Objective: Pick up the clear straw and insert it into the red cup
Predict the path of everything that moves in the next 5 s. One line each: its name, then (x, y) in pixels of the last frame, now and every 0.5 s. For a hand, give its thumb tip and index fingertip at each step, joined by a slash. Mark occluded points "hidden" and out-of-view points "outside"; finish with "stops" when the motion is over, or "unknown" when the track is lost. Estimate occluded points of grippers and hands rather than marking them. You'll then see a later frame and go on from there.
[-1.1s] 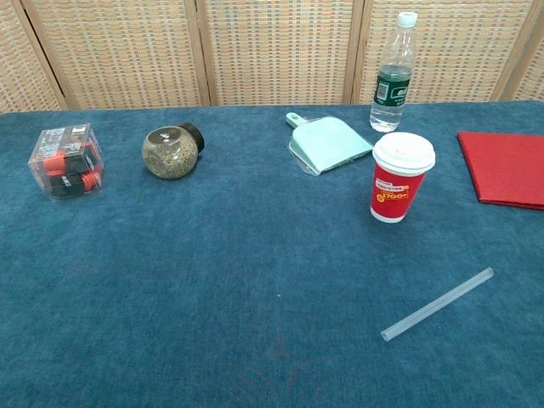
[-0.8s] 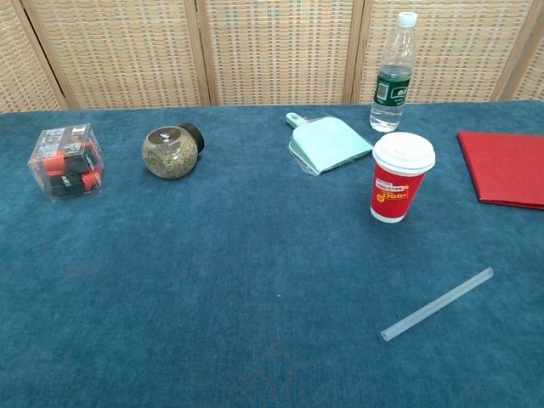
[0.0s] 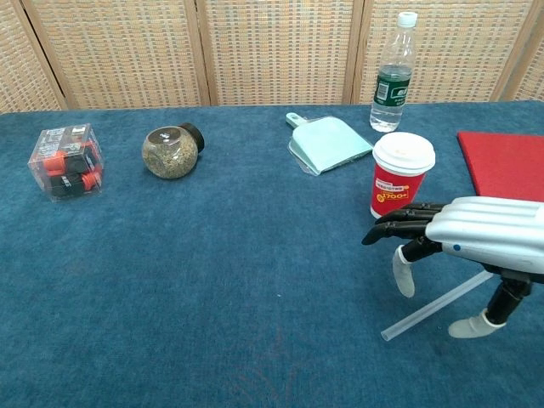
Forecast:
clear straw: (437, 304) (437, 304) (437, 304) (437, 304) (437, 305) (435, 301) (447, 275) (489, 200) (484, 96) (426, 62) (392, 67)
five-fingered robot hand: (451, 331)/(410, 294) (420, 315)/(397, 295) (416, 324)/(394, 305) (418, 327)/(400, 312) (417, 330)/(402, 318) (413, 327)/(402, 318) (421, 299)/(409, 288) (465, 208)/(453, 194) (468, 69)/(459, 56) (413, 11)/(409, 2) (379, 13)/(378, 7)

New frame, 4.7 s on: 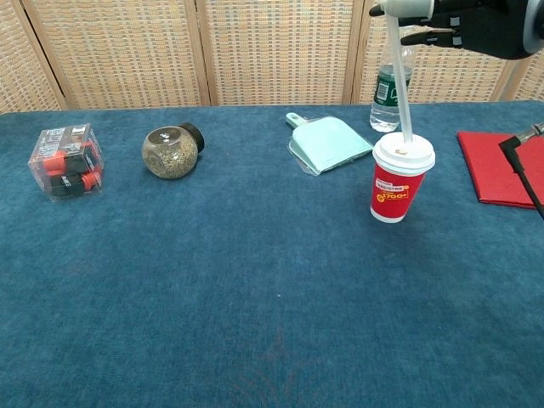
clear straw: (399, 65) (387, 69) (378, 72) (382, 76) (383, 86) (386, 102) (391, 125) (392, 145) (393, 158) stops
five-fingered robot hand: (387, 8)/(384, 2) (374, 17)/(374, 10) (366, 26)/(367, 18) (371, 36)/(371, 27) (370, 45)/(370, 36) (372, 63)/(372, 53) (378, 88)/(377, 79) (382, 113)/(380, 102) (381, 131)/(373, 111) (397, 133)/(389, 74) (486, 52)/(504, 13)

